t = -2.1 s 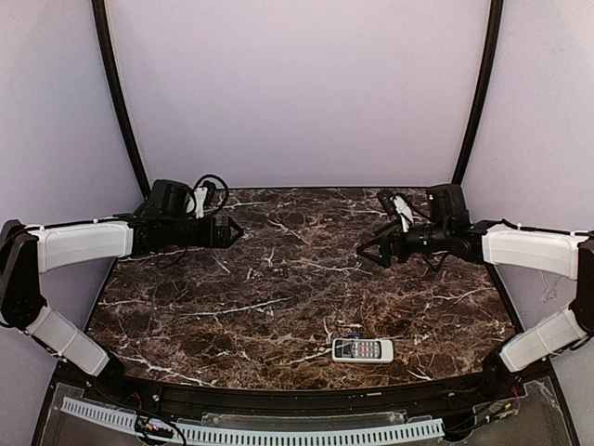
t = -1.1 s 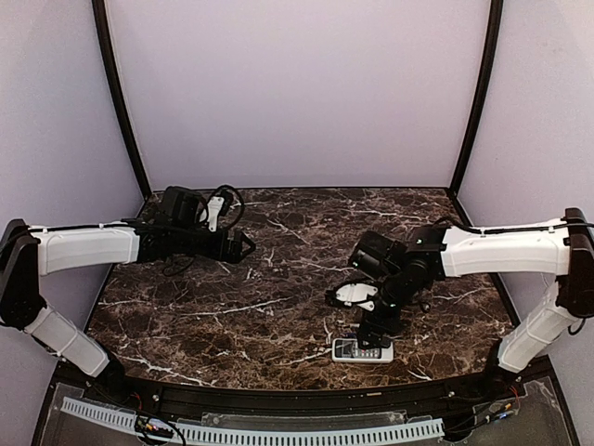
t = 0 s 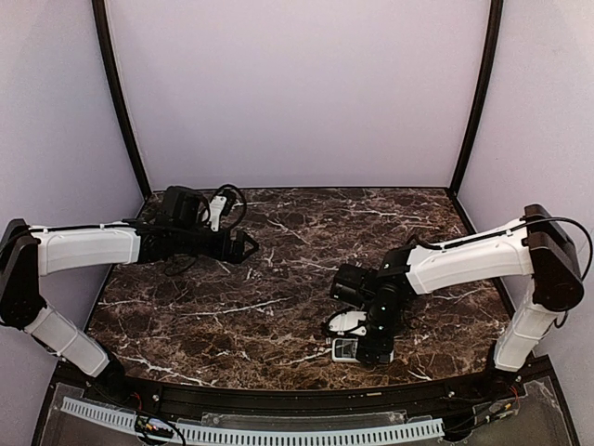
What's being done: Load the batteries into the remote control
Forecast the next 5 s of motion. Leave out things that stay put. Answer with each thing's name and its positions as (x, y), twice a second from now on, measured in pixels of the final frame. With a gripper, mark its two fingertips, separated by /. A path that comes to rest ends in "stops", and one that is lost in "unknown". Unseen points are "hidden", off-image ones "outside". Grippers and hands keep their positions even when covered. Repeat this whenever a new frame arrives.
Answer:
white remote control: (362, 350) (361, 354) (357, 362) (340, 353) (316, 295) (305, 198) (300, 180) (298, 184) (298, 185) (291, 186) (281, 190)
robot's left gripper: (232, 240)/(259, 247) (233, 238)/(260, 245) (231, 237)/(259, 244) (219, 226)/(249, 228) (202, 208)/(231, 211) (235, 227)/(258, 237) (272, 215)/(295, 226) (282, 210)/(302, 218) (289, 211)/(299, 215) (285, 209)/(291, 211) (262, 209)/(268, 214)
robot's right gripper: (367, 366)/(371, 336) (366, 370)/(369, 344) (364, 377)/(365, 355) (356, 373)/(357, 352) (310, 278)/(318, 259) (298, 195)/(314, 188) (291, 190)/(307, 188) (289, 196)/(303, 195) (289, 199)/(302, 198) (295, 192)/(316, 191) (329, 172)/(347, 179)

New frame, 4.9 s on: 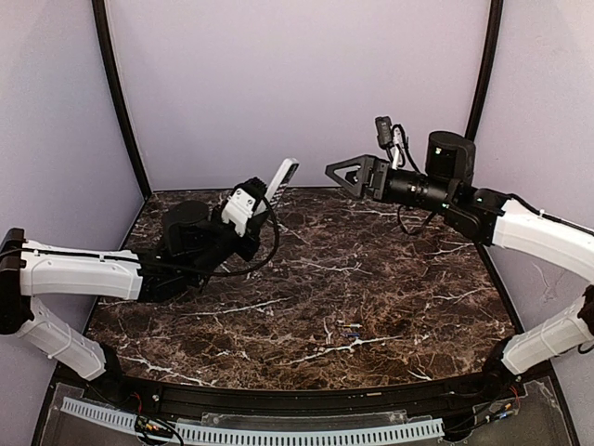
white remote control: (278, 188) (299, 205) (308, 212) (310, 209) (314, 210) (324, 206) (338, 209) (348, 218) (344, 230) (338, 239) (336, 239)
white battery cover: hidden hidden (282, 218) (285, 215) (288, 217) (298, 212) (313, 215) (323, 225) (319, 237) (313, 247) (312, 247)
robot's left gripper: (263, 208)/(269, 213) (270, 212)/(275, 218) (284, 217)/(287, 223) (289, 214)/(291, 220) (292, 217)/(294, 222) (296, 218)/(300, 235) (268, 203)/(285, 229) (264, 220)/(285, 236) (291, 249)/(308, 255) (302, 246)/(315, 249) (303, 243)/(310, 243)
robot's right gripper: (327, 170)/(347, 176) (323, 188)/(334, 199) (325, 197)/(332, 209) (329, 205)/(331, 210) (334, 205)/(335, 209) (342, 202)/(343, 206) (366, 195)/(367, 198) (367, 218)/(368, 220) (365, 228)/(364, 229) (357, 236)/(357, 237) (355, 236)/(355, 237)

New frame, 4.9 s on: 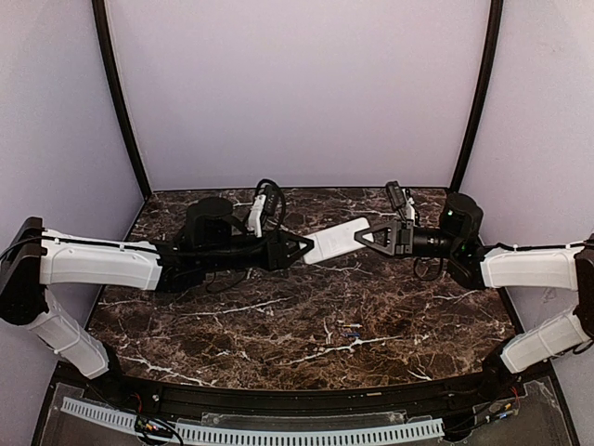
white remote control: (336, 241) (336, 235) (331, 231) (333, 228) (333, 228) (334, 228) (335, 228) (332, 229) (335, 230) (338, 230) (354, 230)
white battery cover: (312, 249) (311, 243) (305, 238) (307, 235) (307, 235) (308, 236) (309, 235) (307, 237) (305, 238) (308, 237) (296, 239)
robot's left gripper: (303, 243)/(312, 244) (297, 242)/(311, 242) (304, 244)/(313, 243) (307, 236)/(310, 236) (303, 237)/(310, 235) (303, 238)/(306, 237) (297, 237)/(306, 234) (303, 238)/(315, 234) (304, 240)/(312, 237) (305, 235)/(306, 234) (297, 238)/(298, 238)
robot's right gripper: (355, 236)/(355, 237) (356, 232)/(356, 233) (351, 227)/(351, 228) (354, 224)/(353, 224) (354, 223)/(354, 224) (355, 223)/(355, 224) (357, 224)/(356, 225) (352, 224)/(352, 226) (353, 226)/(353, 227) (357, 226)/(358, 227) (369, 226)/(370, 227)

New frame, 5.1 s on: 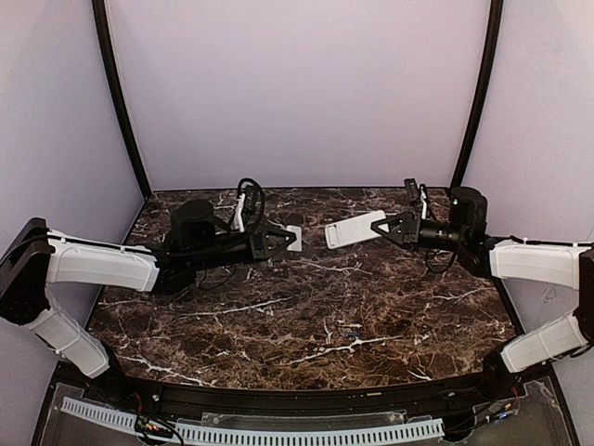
white remote control: (356, 230) (362, 239) (364, 248) (366, 257) (373, 263) (381, 272) (373, 287) (361, 291) (354, 282) (350, 260) (344, 253)
white battery cover: (294, 239) (296, 276) (288, 299) (301, 309) (301, 309) hidden (301, 309) stops
robot's left gripper: (293, 238)/(294, 238) (296, 274)/(297, 273) (294, 293)/(296, 291) (285, 296)/(290, 292) (295, 278)/(309, 288) (315, 296)/(324, 317) (340, 279)/(350, 304) (350, 302)/(352, 311) (348, 302)/(349, 305) (348, 280)/(349, 282) (342, 272)/(343, 274)
robot's right gripper: (372, 226)/(373, 228) (379, 235)/(380, 236) (384, 241)/(383, 243) (384, 250)/(384, 251) (390, 256)/(390, 257) (400, 264)/(400, 264) (391, 279)/(390, 279) (379, 280)/(378, 279) (378, 272)/(372, 266) (359, 253)/(354, 249) (343, 247)/(341, 247)

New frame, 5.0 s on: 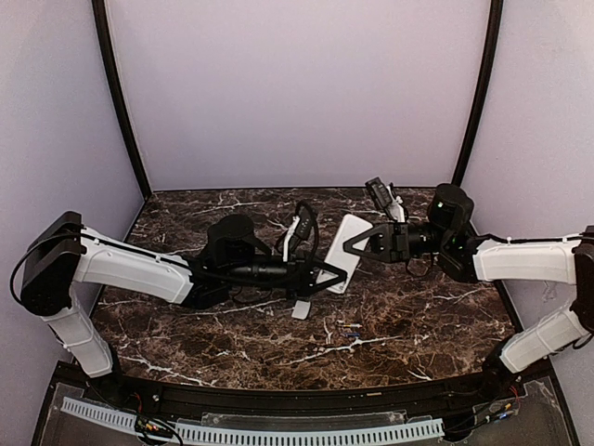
white remote control: (344, 254) (339, 244) (351, 234) (369, 231) (380, 232) (382, 235) stops
blue battery: (351, 334) (351, 334) (351, 334) (351, 334) (351, 334) (351, 334) (351, 334) (351, 334) (351, 334) hidden (327, 309)
robot's left gripper: (343, 272)/(344, 275) (296, 234)/(312, 251) (281, 264)/(297, 292) (326, 308)/(329, 322) (346, 311)/(347, 321) (352, 316)/(353, 324) (350, 327)/(350, 334) (353, 329)/(353, 336) (349, 337)/(349, 342) (347, 342)/(347, 345) (305, 283)/(308, 286)
robot's right gripper: (344, 248)/(342, 247) (339, 236)/(337, 236) (350, 228)/(349, 228) (369, 224)/(368, 224) (381, 226)/(381, 227) (383, 228)/(383, 229) stops

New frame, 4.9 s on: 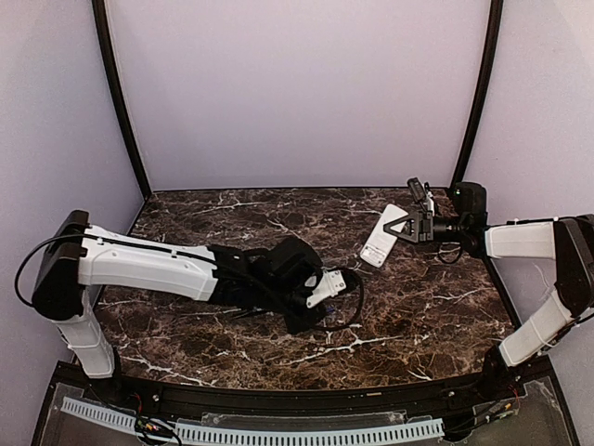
white remote control: (384, 236) (384, 236) (384, 237) (384, 237) (384, 237) (384, 238) (382, 240) (380, 242) (379, 243) (373, 249) (362, 259)
blue battery: (327, 309) hidden hidden hidden (251, 314) (251, 314) (251, 314) (251, 314) (251, 314) hidden hidden
robot's left gripper: (323, 309)/(324, 313) (259, 278)/(263, 277) (239, 306)/(242, 303) (245, 322)/(248, 317) (249, 322)/(257, 311) (243, 260)/(273, 261) (252, 272)/(261, 303) (250, 300)/(246, 324) (252, 312)/(248, 325) (254, 323)/(253, 327) (288, 280)/(288, 284)
robot's right gripper: (385, 228)/(385, 229) (385, 229)/(385, 229) (385, 229)/(385, 230) (385, 230)/(385, 230) (385, 230)/(385, 231) (385, 230)/(385, 231) (385, 231)/(385, 232) (381, 235)/(381, 236) (379, 236)/(379, 237) (377, 238)/(376, 239) (355, 257)/(355, 259)

